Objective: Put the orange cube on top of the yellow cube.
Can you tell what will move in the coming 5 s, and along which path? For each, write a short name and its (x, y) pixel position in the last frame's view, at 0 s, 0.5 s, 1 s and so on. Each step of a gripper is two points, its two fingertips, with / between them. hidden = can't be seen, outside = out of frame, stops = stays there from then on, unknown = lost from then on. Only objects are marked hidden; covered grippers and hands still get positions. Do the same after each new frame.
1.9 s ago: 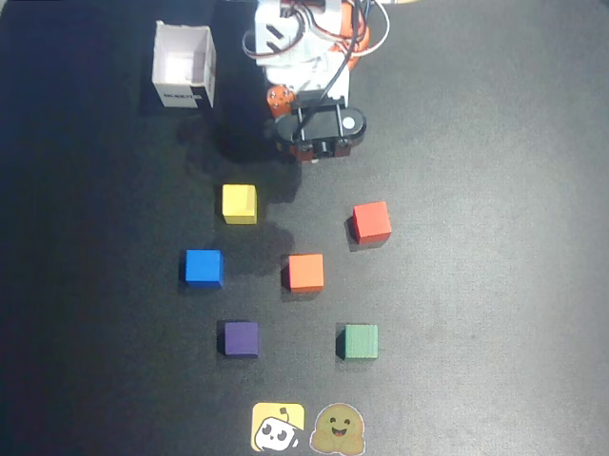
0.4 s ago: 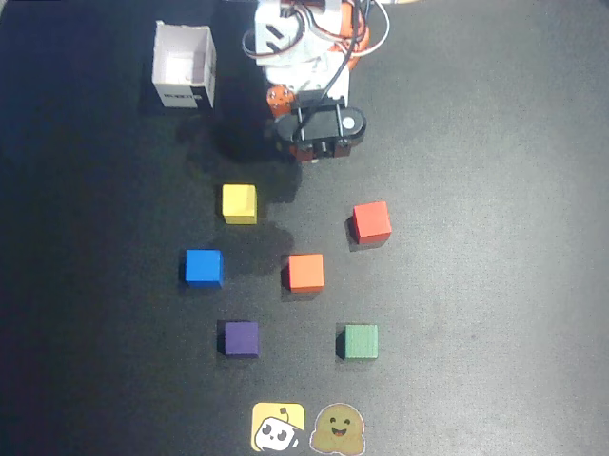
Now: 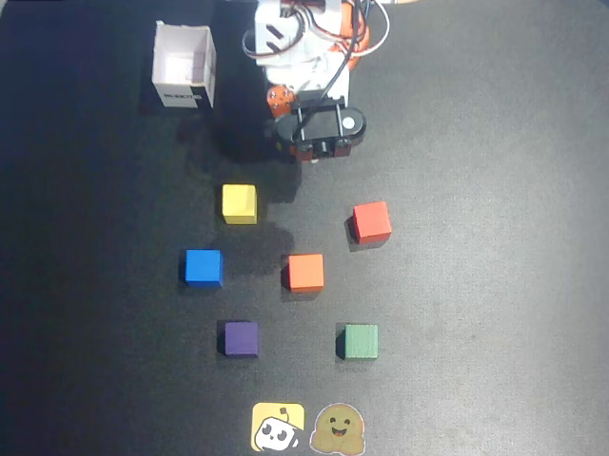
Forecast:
gripper: (309, 157)/(308, 157) (309, 157)/(308, 157) (309, 157)/(308, 157) (309, 157)/(308, 157) (308, 164)/(307, 164) (308, 180)/(303, 180) (308, 242)/(296, 243) (331, 269)/(297, 271) (330, 279)/(294, 279) (329, 274)/(294, 274) (329, 273)/(308, 273)

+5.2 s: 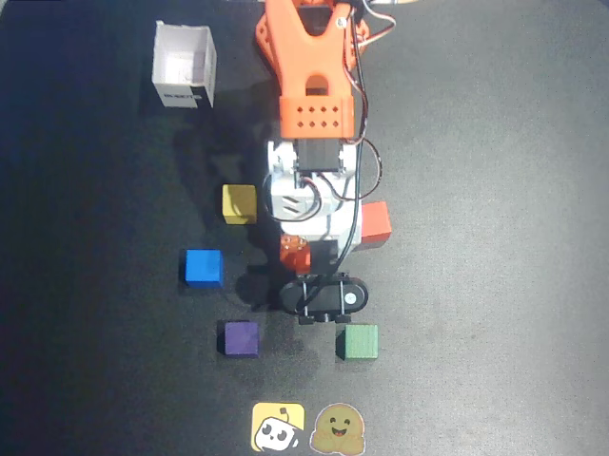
orange cube: (308, 271) (295, 238) (258, 199) (239, 180) (236, 182) (235, 186) (234, 190) stops
gripper: (329, 264)/(307, 263) (313, 236)/(291, 234) (268, 205)/(246, 200) (261, 188)/(240, 181) (254, 186)/(233, 180) (254, 187)/(231, 181) (251, 195)/(228, 188) (250, 196)/(219, 187) (255, 197)/(224, 189) (270, 171)/(269, 171) (289, 143)/(288, 143)

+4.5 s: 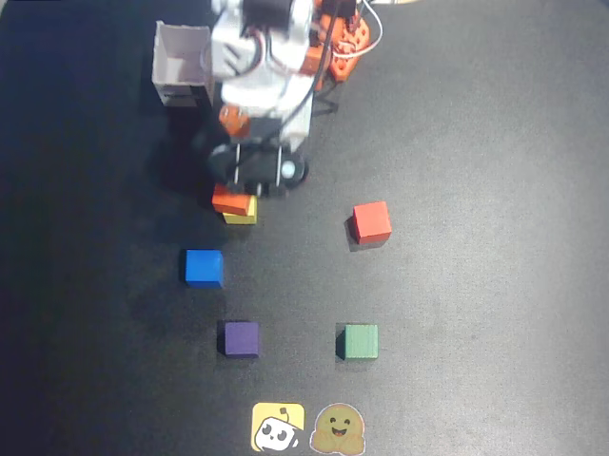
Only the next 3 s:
gripper: (270, 171)/(269, 171) (289, 143)/(288, 143) (296, 151)/(295, 150) (294, 172)/(294, 172) (297, 157)/(297, 157) stops

